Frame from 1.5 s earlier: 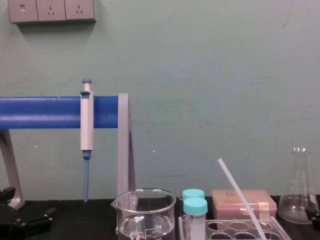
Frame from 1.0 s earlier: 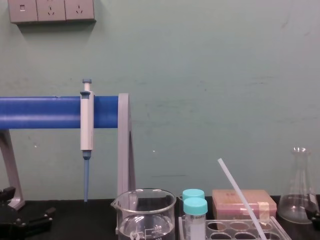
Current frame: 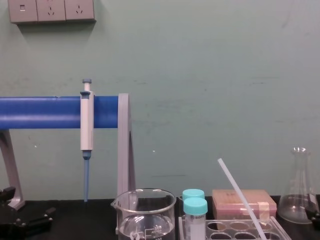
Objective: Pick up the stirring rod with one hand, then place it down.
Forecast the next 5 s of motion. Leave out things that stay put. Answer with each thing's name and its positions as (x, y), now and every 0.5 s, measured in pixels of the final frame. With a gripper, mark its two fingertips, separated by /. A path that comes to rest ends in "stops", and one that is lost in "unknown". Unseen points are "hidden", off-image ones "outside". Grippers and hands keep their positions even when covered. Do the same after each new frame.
white stirring rod: (251, 214) (251, 214) (251, 214) (251, 214) (251, 214) (251, 214) (251, 214) (251, 214) (253, 214) (258, 200) (265, 166)
right black gripper: (307, 211)/(319, 191) (307, 208)/(319, 188) (306, 205)/(319, 185) (269, 181)/(300, 158) (232, 180)/(259, 157) (219, 189)/(244, 168) (220, 193)/(245, 172) (222, 193)/(243, 176) (227, 189)/(239, 179) (236, 172)/(241, 168) (244, 137)/(250, 132)

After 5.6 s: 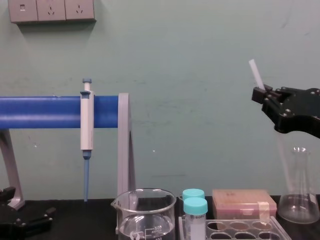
white stirring rod: (273, 127) (290, 140) (296, 144) (298, 145) (298, 145) (298, 145) (298, 145) (298, 145) (295, 145) (290, 145) (274, 150)
right black gripper: (254, 94)/(262, 89) (274, 109)/(282, 103) (280, 113)/(288, 107) (282, 115)/(290, 109) (282, 115)/(290, 109) (282, 115)/(290, 109) (282, 115)/(290, 109) (282, 115)/(290, 109) (279, 114)/(287, 108) (274, 114)/(282, 108) (258, 118)/(267, 113)

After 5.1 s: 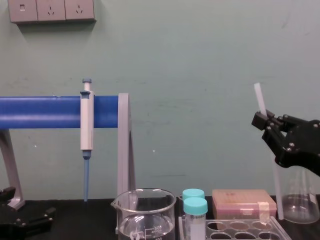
white stirring rod: (270, 151) (267, 166) (264, 181) (261, 196) (262, 204) (260, 204) (253, 210) (251, 214) stops
right black gripper: (254, 119)/(263, 114) (251, 135)/(259, 130) (247, 150)/(255, 145) (244, 164)/(251, 160) (244, 173)/(251, 169) (243, 173)/(251, 168) (236, 174)/(252, 166) (234, 172)/(260, 160) (252, 158)/(282, 147) (295, 171)/(319, 159) (300, 184)/(319, 171)

